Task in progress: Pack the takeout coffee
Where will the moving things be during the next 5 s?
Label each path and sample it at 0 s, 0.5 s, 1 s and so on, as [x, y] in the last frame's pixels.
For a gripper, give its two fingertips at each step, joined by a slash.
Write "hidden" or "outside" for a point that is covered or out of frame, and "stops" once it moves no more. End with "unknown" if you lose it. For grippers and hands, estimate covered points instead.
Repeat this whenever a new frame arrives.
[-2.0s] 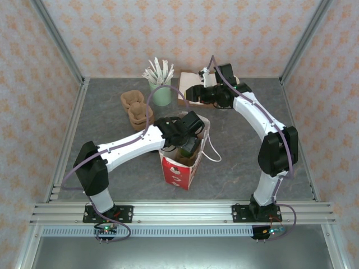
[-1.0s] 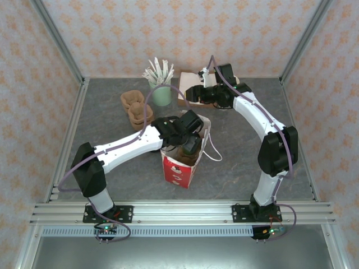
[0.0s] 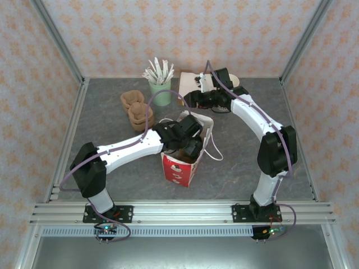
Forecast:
robot's left gripper: [185, 138]/[196, 146] [185, 138]/[196, 146] [183, 137]/[196, 145] [182, 133]/[199, 143] [182, 132]/[199, 141] [182, 131]/[197, 140] [184, 129]/[199, 137] [179, 126]/[196, 133] [176, 132]/[192, 138] [178, 125]/[196, 130] [154, 103]/[174, 104]
robot's right gripper: [183, 103]/[189, 104] [183, 103]/[189, 104] [184, 102]/[190, 102] [185, 102]/[192, 103] [185, 102]/[192, 103] [190, 94]/[197, 95] [206, 92]/[215, 94] [211, 112]/[220, 115] [207, 117]/[216, 120] [201, 122]/[209, 124] [198, 121]/[206, 122]

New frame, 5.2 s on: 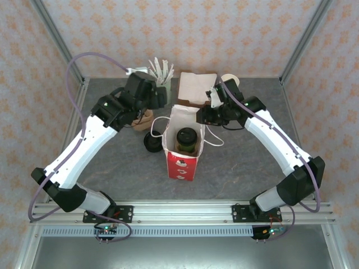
robot's left gripper: [138, 94]/[160, 92] [122, 89]/[144, 83] [126, 87]/[148, 82] [127, 87]/[148, 82] [125, 77]/[146, 71] [128, 74]/[145, 68] [131, 84]/[146, 78] [139, 83]/[152, 77] [144, 82]/[151, 79] [147, 83]/[151, 81] [148, 81]/[149, 80]
robot's right gripper: [197, 119]/[203, 120] [196, 116]/[197, 116] [196, 115]/[196, 115] [195, 114]/[196, 114] [195, 108]/[203, 108] [199, 90]/[208, 93] [201, 98]/[210, 102] [211, 101]/[220, 105] [213, 101]/[222, 105] stops

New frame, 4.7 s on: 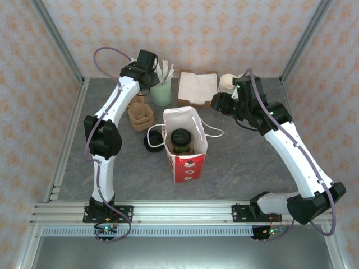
white paper-wrapped straw: [155, 81] [154, 79] [155, 84] [156, 88] [157, 93] [168, 124] [172, 144] [174, 150] stops
robot's left gripper: [147, 83]/[150, 81] [148, 79]/[148, 78] [144, 68]/[144, 68] [134, 63]/[134, 62] [141, 93]/[141, 93] [152, 122]/[152, 122] [163, 140]/[164, 140] [162, 139]/[170, 146] [154, 127]/[165, 141] [160, 128]/[173, 139] [166, 130]/[178, 140]
robot's right gripper: [214, 101]/[224, 105] [215, 101]/[225, 105] [217, 101]/[227, 104] [220, 99]/[230, 103] [221, 99]/[231, 102] [221, 99]/[230, 102] [212, 87]/[221, 89] [197, 76]/[206, 77] [191, 77]/[201, 77] [189, 88]/[200, 88] [192, 90]/[204, 90]

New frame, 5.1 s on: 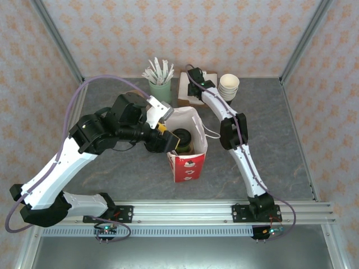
white napkin: [197, 87] [197, 87] [197, 87] [197, 87] [193, 72] [188, 77] [183, 88] [179, 102] [176, 120] [176, 129] [177, 131]
robot's left gripper: [166, 130]/[178, 140] [166, 130]/[178, 139] [164, 131]/[176, 141] [161, 133]/[173, 142] [159, 133]/[171, 143] [155, 127]/[170, 136] [133, 117]/[154, 120] [123, 118]/[144, 118] stops
robot's right gripper: [193, 90]/[205, 91] [194, 90]/[204, 91] [195, 89]/[200, 89] [196, 89]/[197, 89] [196, 73]/[196, 73] [197, 52]/[197, 52] [198, 66]/[198, 66] [189, 111]/[189, 111] [187, 123]/[187, 123] [187, 132]/[187, 132] [185, 136]/[185, 136]

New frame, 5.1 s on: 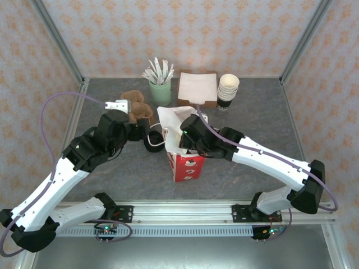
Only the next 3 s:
white napkin: [177, 131] [180, 133] [182, 136] stops
robot's left gripper: [124, 120]/[145, 120] [124, 121]/[144, 120] [124, 121]/[144, 120] [123, 121]/[145, 121] [101, 116]/[125, 111] [86, 133]/[106, 124] [97, 132]/[116, 126]
robot's right gripper: [185, 137]/[185, 137] [185, 142]/[185, 142] [180, 128]/[189, 129] [177, 119]/[185, 119] [241, 93]/[259, 99] [253, 127]/[273, 136] [245, 125]/[264, 131]

